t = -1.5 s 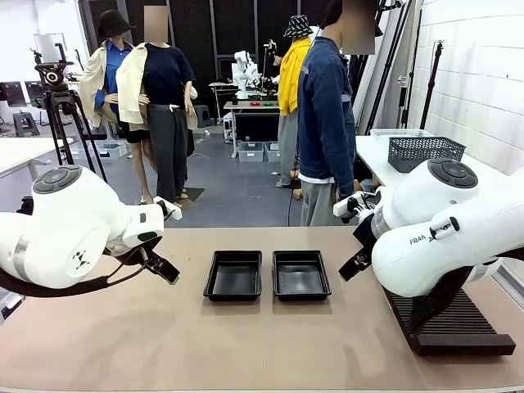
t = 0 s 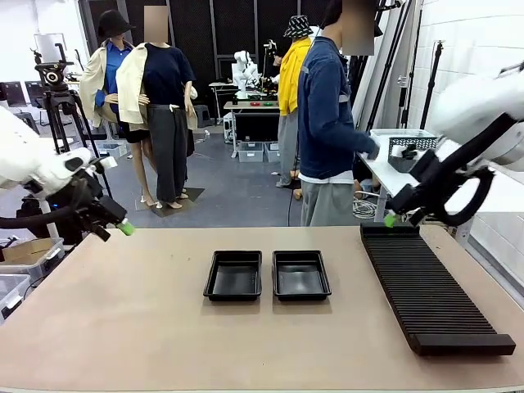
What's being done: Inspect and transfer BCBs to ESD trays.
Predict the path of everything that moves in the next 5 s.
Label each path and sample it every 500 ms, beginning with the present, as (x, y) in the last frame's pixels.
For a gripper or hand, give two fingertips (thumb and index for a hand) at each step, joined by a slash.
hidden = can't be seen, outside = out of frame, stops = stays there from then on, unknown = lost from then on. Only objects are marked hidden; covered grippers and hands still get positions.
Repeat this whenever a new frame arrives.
green circuit board: hidden hidden hidden hidden (416, 129) (414, 127) (411, 126) (412, 127) (412, 123) (410, 120) (409, 118)
hand on the left: (377, 148)/(377, 156) (394, 150)/(397, 156) (411, 152)/(416, 157) (419, 152)/(425, 157) (418, 135)/(422, 140) (411, 126)/(414, 130) (406, 127)/(410, 130) (406, 125)/(411, 130) (406, 122)/(412, 127) stops
robot's left gripper: (132, 234)/(110, 239) (94, 209)/(79, 224) (70, 200)/(70, 221) (62, 196)/(66, 218) stops
robot's right gripper: (410, 224)/(386, 225) (449, 219)/(433, 203) (475, 212)/(474, 184) (479, 217)/(486, 187) stops

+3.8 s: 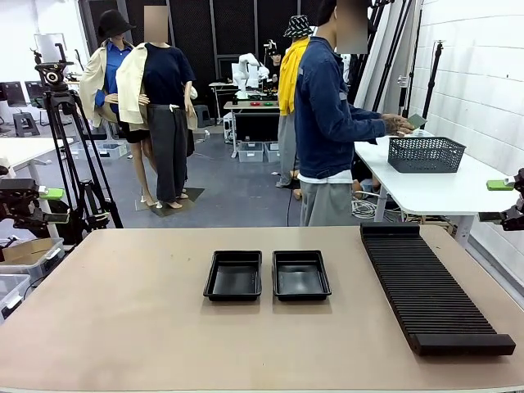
green circuit board: (413, 124) (411, 121) (409, 119) (406, 119) (405, 118) (405, 118) (399, 123) (373, 146) (380, 190) (409, 250) (422, 262)
hand on the left: (405, 122)/(412, 128) (407, 122)/(413, 127) (408, 122)/(414, 126) (407, 120)/(412, 124) (406, 118)/(414, 121) (407, 117)/(415, 119) (401, 119)/(406, 123) (369, 137)/(375, 144) (374, 179)/(382, 188) (403, 237)/(414, 247) (416, 250)/(427, 260)
hand on the right: (401, 117)/(408, 122) (403, 116)/(408, 121) (405, 116)/(408, 120) (404, 114)/(410, 118) (406, 112)/(410, 116) (404, 112)/(408, 115) (395, 119)/(400, 123) (370, 152)/(367, 157) outside outside outside

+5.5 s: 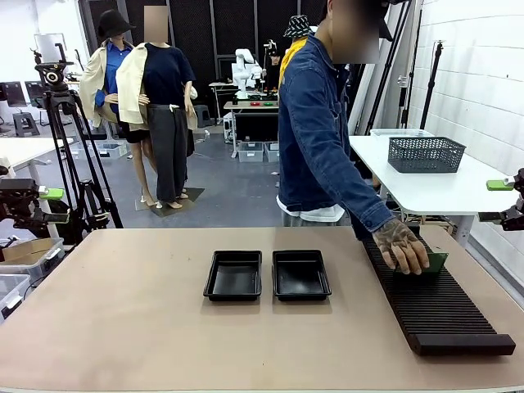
hand on the left: (417, 252)/(428, 266) (406, 201)/(421, 198) (328, 216)/(328, 220) (335, 204)/(332, 211) (363, 186)/(359, 195) (393, 159)/(391, 168) (433, 129)/(436, 137) outside outside (437, 123)/(440, 128) (431, 119)/(435, 124)
robot's right gripper: (479, 217)/(487, 187) (479, 217)/(487, 187) (465, 213)/(468, 186) (441, 210)/(434, 193) (430, 216)/(425, 213) (426, 218)/(428, 228) (425, 224)/(437, 242) (419, 238)/(433, 260) (419, 240)/(431, 262) (418, 247)/(430, 269) (418, 243)/(429, 265)

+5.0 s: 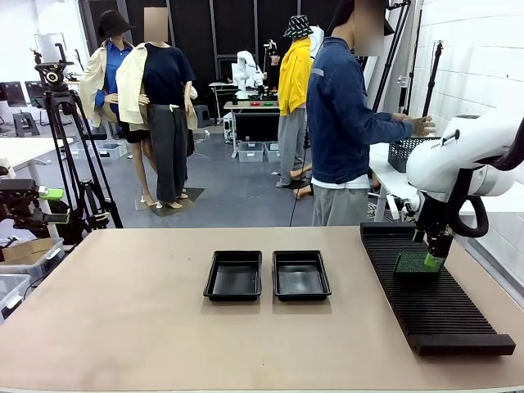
green circuit board: (420, 263) (420, 263) (420, 263) (420, 262) (419, 260) (419, 258) (419, 247) (418, 236) (416, 230) (409, 227) (395, 227)
robot's right gripper: (418, 243)/(429, 265) (416, 244)/(426, 264) (416, 248)/(424, 265) (416, 256)/(420, 264) (418, 261)/(418, 261) (419, 260)/(419, 261) (420, 254)/(420, 255) (418, 236)/(419, 236) (416, 227)/(416, 228) (408, 224)/(408, 224) (394, 223)/(393, 223)

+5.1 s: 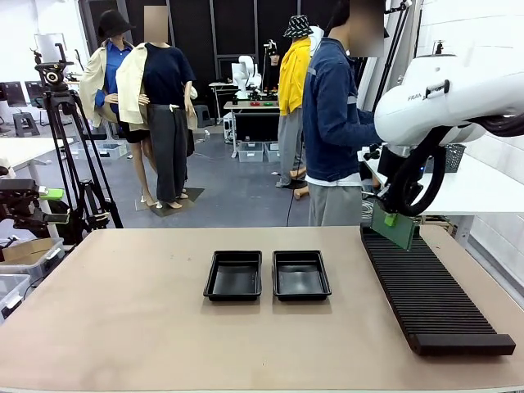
green circuit board: (392, 227) (364, 228) (337, 223) (303, 236) (277, 238) (251, 241) (239, 252) (236, 258) (234, 263) (232, 267) (232, 268)
hand on the left: outside (346, 202)/(341, 207) (329, 205)/(325, 211) outside outside outside outside outside outside outside outside
robot's right gripper: (391, 224)/(391, 224) (366, 224)/(365, 224) (337, 217)/(336, 217) (302, 233)/(301, 232) (277, 234)/(276, 233) (252, 235)/(251, 235) (238, 249)/(237, 249) (237, 252)/(237, 251) (236, 257)/(235, 257) (235, 262)/(234, 261) (235, 262)/(234, 261)

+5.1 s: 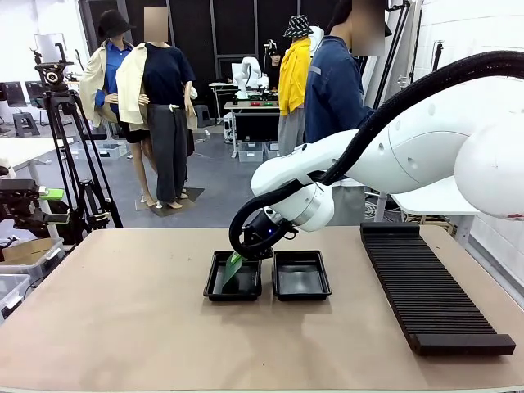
green circuit board: (232, 268) (234, 271) (236, 276) stops
green circuit board: hidden hidden hidden hidden hidden hidden (400, 239) (412, 255) (415, 260) (417, 264) (419, 267)
hand on the left: outside outside outside outside outside outside (408, 228)/(417, 239) (422, 239)/(431, 251) (420, 223)/(430, 231) (417, 207)/(429, 211) (415, 194)/(428, 195)
robot's left gripper: (63, 197)/(67, 219) (63, 197)/(67, 219) (63, 197)/(67, 219) (63, 197)/(67, 219) (63, 197)/(67, 219) (63, 197)/(67, 219) (63, 197)/(67, 219) (63, 197)/(67, 219) (65, 197)/(70, 218) (88, 197)/(89, 218) (119, 208)/(111, 226)
robot's right gripper: (235, 262)/(234, 261) (237, 262)/(234, 260) (246, 265)/(228, 255) (257, 255)/(226, 243) (258, 253)/(226, 241) (258, 254)/(226, 242) (258, 254)/(226, 242) (258, 254)/(226, 242) (259, 251)/(228, 238) (265, 245)/(234, 232) (285, 245)/(250, 231)

